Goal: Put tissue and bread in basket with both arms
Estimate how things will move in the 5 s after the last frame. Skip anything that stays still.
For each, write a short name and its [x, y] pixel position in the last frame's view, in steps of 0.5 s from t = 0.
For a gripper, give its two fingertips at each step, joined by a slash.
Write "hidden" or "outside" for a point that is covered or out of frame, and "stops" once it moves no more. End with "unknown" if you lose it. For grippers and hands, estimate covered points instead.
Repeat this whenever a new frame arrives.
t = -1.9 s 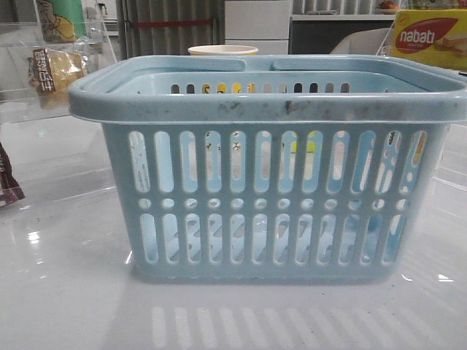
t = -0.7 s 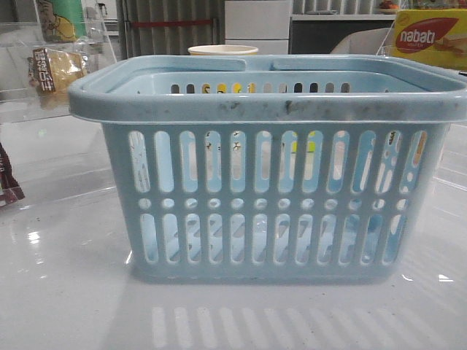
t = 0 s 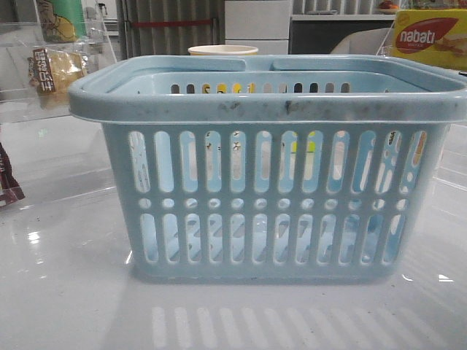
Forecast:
black tissue pack: hidden hidden hidden hidden hidden hidden hidden hidden hidden [358, 1] [350, 66]

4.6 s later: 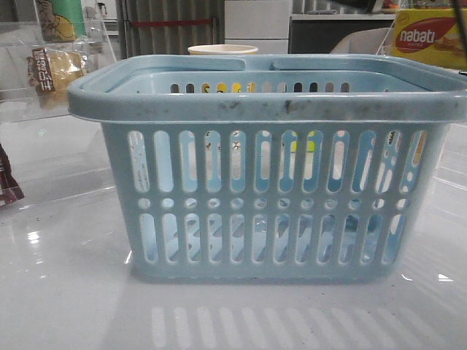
bread in clear wrapper: [58, 73] [58, 73] [58, 73] [58, 73] [58, 73] [58, 73] [54, 65] [43, 20] hidden [222, 51] [235, 156]
black tissue pack: [358, 1] [347, 89] [336, 176] [330, 230] stops
left gripper: outside outside outside outside [0, 45]/[46, 42] [16, 81]/[66, 74] [29, 76]/[54, 73] outside outside [206, 14]/[226, 15] [198, 57]/[242, 60]

